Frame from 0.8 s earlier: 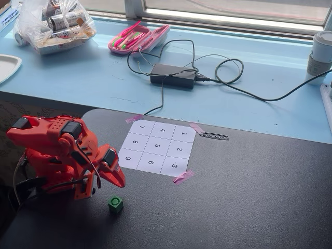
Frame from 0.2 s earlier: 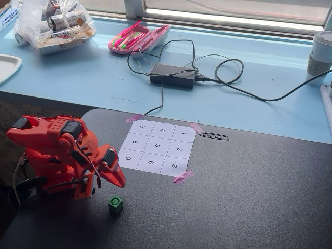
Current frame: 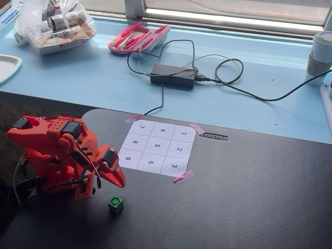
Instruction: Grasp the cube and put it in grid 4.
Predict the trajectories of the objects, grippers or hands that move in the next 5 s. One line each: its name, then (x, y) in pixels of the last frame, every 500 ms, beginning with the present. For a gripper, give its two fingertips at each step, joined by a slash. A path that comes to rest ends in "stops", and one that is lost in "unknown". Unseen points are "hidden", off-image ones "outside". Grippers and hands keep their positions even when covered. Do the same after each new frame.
green cube: (116, 204) (116, 204) (116, 204) (116, 204) (116, 204) (115, 204) (114, 204) (113, 203) hidden hidden (160, 120)
red robot gripper: (122, 188)/(125, 186) (122, 188)/(125, 186) (122, 188)/(125, 186) (117, 189)/(125, 191) (112, 191)/(126, 197) (109, 194)/(124, 201) (108, 199)/(121, 204) (117, 188)/(128, 192) (139, 153)/(150, 154) (158, 120)/(168, 119) (157, 121)/(166, 119)

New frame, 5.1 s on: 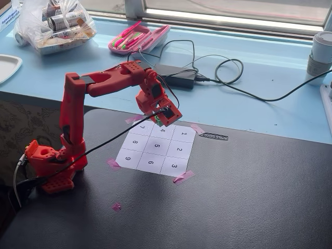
green cube: (160, 120) (159, 127) stops
red robot gripper: (156, 123)/(165, 121) (155, 129)/(164, 127) (155, 130)/(165, 127) (157, 126)/(170, 121) (158, 95)/(169, 90) (135, 141)/(140, 138) (132, 172)/(134, 170) (131, 183)/(134, 181) (128, 185)/(130, 183) stops

